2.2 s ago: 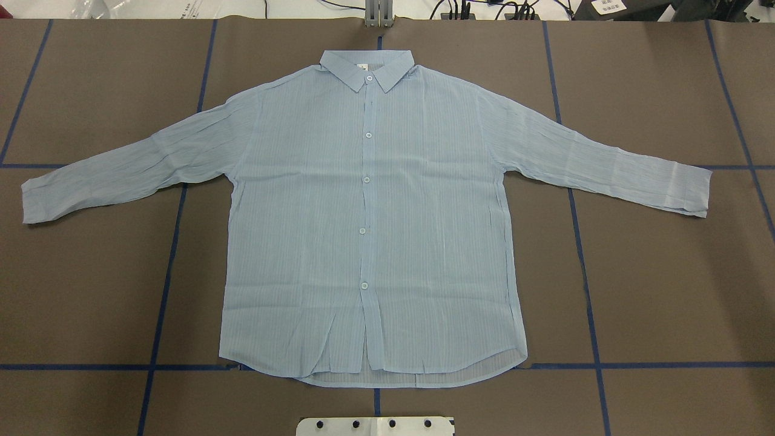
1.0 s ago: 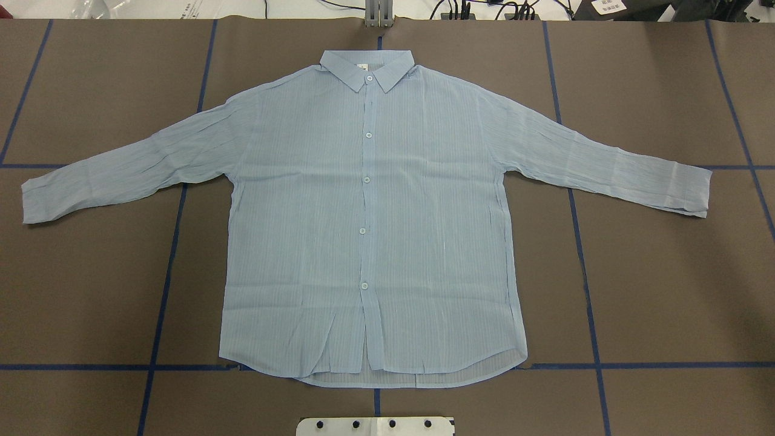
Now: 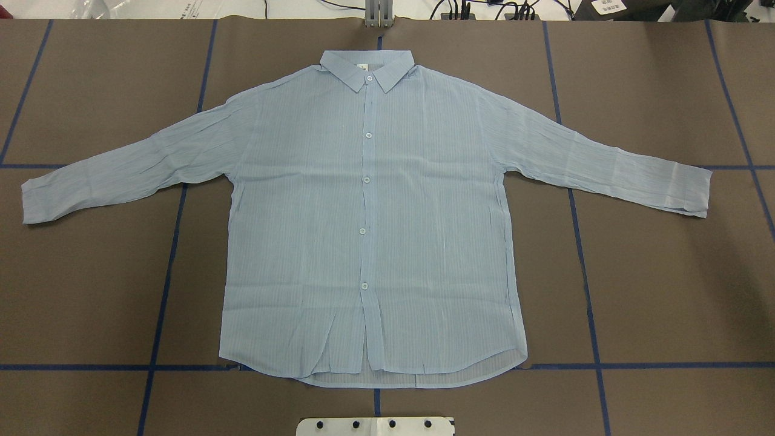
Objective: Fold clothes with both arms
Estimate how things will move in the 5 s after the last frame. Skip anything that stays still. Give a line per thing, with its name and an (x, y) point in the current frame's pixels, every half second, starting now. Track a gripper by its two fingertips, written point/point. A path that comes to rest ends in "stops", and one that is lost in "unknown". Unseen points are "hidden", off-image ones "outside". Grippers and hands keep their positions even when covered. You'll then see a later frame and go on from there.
light blue button-up shirt: (368, 211) (368, 211) (368, 211) (368, 211) (368, 211) (368, 211) (368, 211) (364, 211) (360, 212) (356, 212) (352, 214)
robot's right gripper: outside (689, 131)/(727, 128) (686, 152)/(718, 149) (695, 158)/(718, 156) (698, 167)/(719, 164) (696, 172)/(712, 170) (705, 173)/(705, 173) (686, 144)/(686, 144) (626, 101)/(626, 101) (506, 85)/(506, 85) (407, 64)/(407, 64)

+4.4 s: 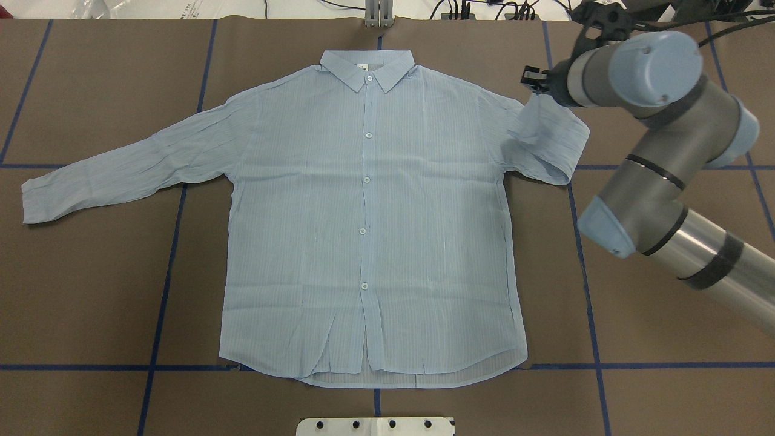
robot's left gripper: outside outside outside outside outside outside outside outside/(4, 183) (9, 204)/(33, 205) (18, 210)/(41, 211) (23, 214)/(46, 216)
robot's right gripper: (533, 87)/(533, 87) (431, 67)/(431, 67) (344, 68)/(344, 68) (302, 87)/(307, 88) (257, 74)/(308, 85) (322, 55)/(373, 62) (478, 54)/(528, 52) (604, 76)/(653, 69) (622, 83)/(671, 75) stops

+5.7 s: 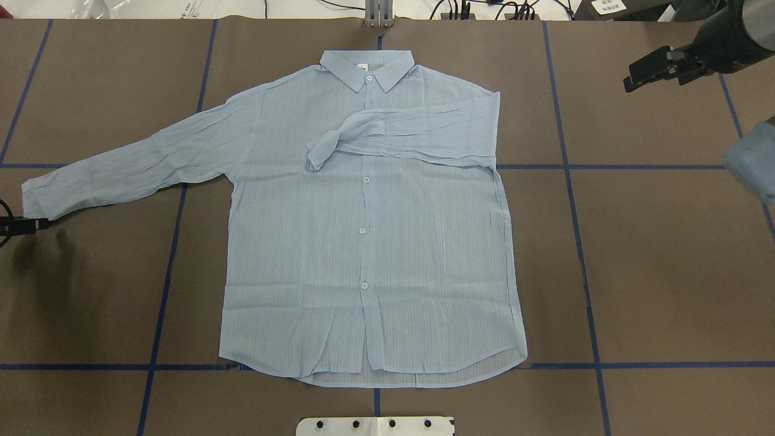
light blue button-up shirt: (348, 216) (348, 216) (348, 216) (348, 216) (350, 216) (356, 216) (364, 218) stops
robot's left gripper: (25, 222)/(48, 224) (22, 221)/(46, 224) (33, 220)/(42, 221) (33, 216)/(33, 216) (40, 164)/(40, 165) (103, 88)/(103, 89) (268, 72)/(268, 72) (365, 84)/(365, 84) (411, 119)/(411, 119) (410, 135)/(440, 132) (355, 154)/(401, 157)
robot's right gripper: (627, 86)/(676, 79) (627, 86)/(677, 79) (627, 87)/(677, 80) (627, 88)/(677, 81) (627, 89)/(677, 82) (628, 89)/(677, 82) (627, 89)/(677, 83) (627, 89)/(676, 83) (626, 90)/(676, 84) (622, 91)/(672, 86) (563, 116)/(613, 118)

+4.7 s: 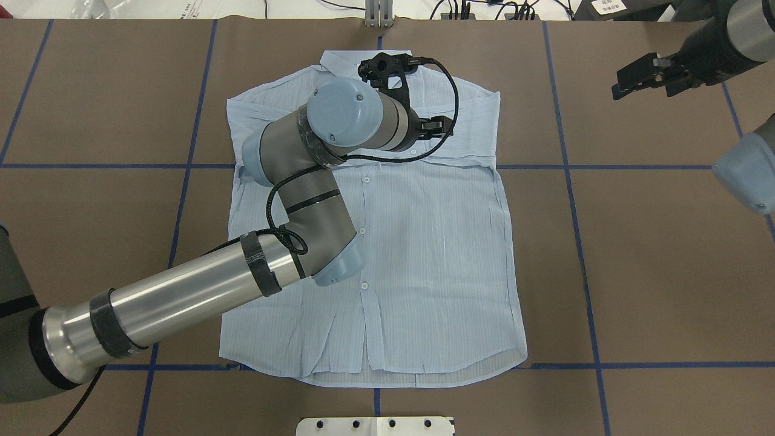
robot's left gripper: (398, 137)/(439, 134) (332, 169)/(377, 174) (256, 226)/(301, 232) (224, 318)/(269, 319) (214, 343)/(251, 342) (215, 348)/(243, 345) (227, 348)/(238, 347) (234, 347)/(235, 347) (241, 346)/(241, 346) stops
robot's right gripper: (612, 94)/(662, 91) (535, 136)/(586, 139) (488, 252)/(539, 260) (497, 293)/(549, 299) (497, 294)/(549, 300) (496, 294)/(548, 300) (495, 294)/(547, 300) (498, 295)/(549, 301) (522, 299)/(570, 305) (537, 298)/(579, 303) (527, 302)/(564, 306)

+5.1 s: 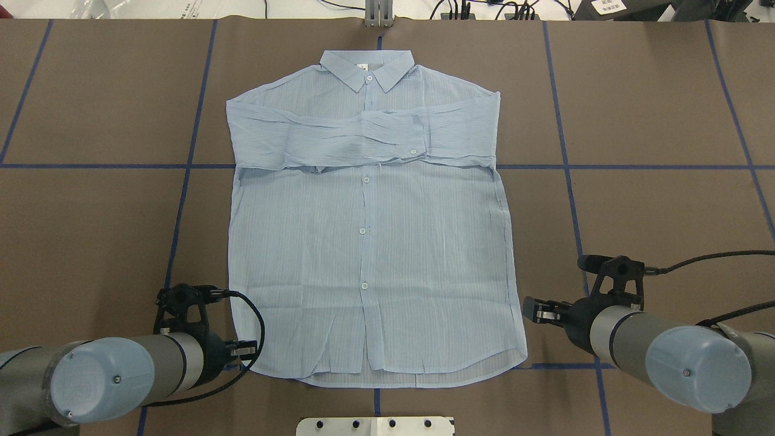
light blue button-up shirt: (372, 220) (372, 220) (372, 220) (372, 220) (372, 220) (372, 220) (372, 220) (378, 245) (392, 298) (388, 281) (382, 229)
robot's left gripper: (245, 346)/(245, 346) (245, 346)/(245, 346) (244, 345)/(245, 345) (244, 345)/(244, 345) (245, 345)/(245, 345) (245, 345)/(245, 345) (246, 345)/(247, 345) (251, 349)/(251, 349) (224, 413)/(224, 413) (236, 339)/(236, 339) (237, 203)/(237, 203)
robot's right gripper: (526, 303)/(561, 307) (517, 321)/(548, 325) (509, 335)/(536, 338) (508, 341)/(532, 343) (510, 343)/(531, 345) (513, 346)/(527, 347) (523, 345)/(524, 345) (550, 351)/(550, 351) (595, 389)/(595, 389) (569, 347)/(569, 347) (542, 257)/(542, 257)

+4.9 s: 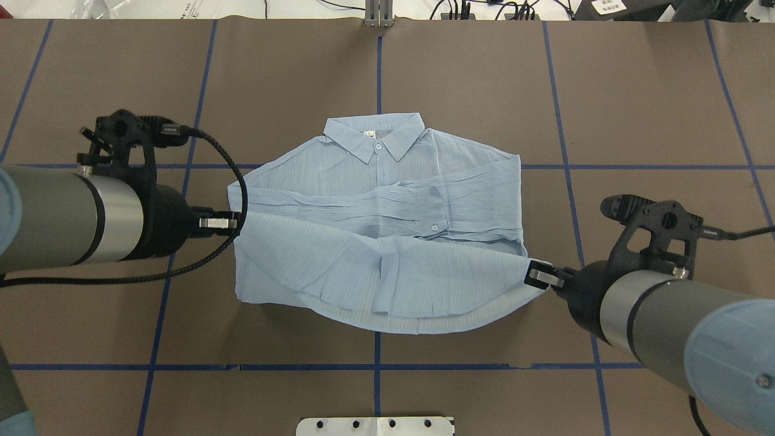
light blue button-up shirt: (381, 230) (382, 221) (383, 213) (381, 207) (380, 204) (380, 207) (380, 207) (380, 207) (380, 207) (380, 207) (371, 206)
robot's left gripper: (236, 218)/(236, 218) (247, 159)/(247, 159) (253, 154)/(253, 154) (245, 143)/(245, 143) (240, 136)/(241, 136) (228, 138)/(252, 144) (206, 180)/(247, 188) (221, 248)/(261, 252) (244, 273)/(266, 274) (260, 274)/(260, 274) (229, 255)/(230, 255)
robot's right gripper: (546, 272)/(546, 272) (504, 184)/(504, 184) (501, 149)/(501, 149) (513, 136)/(513, 136) (514, 136)/(515, 136) (491, 132)/(524, 138) (486, 129)/(531, 136) stops

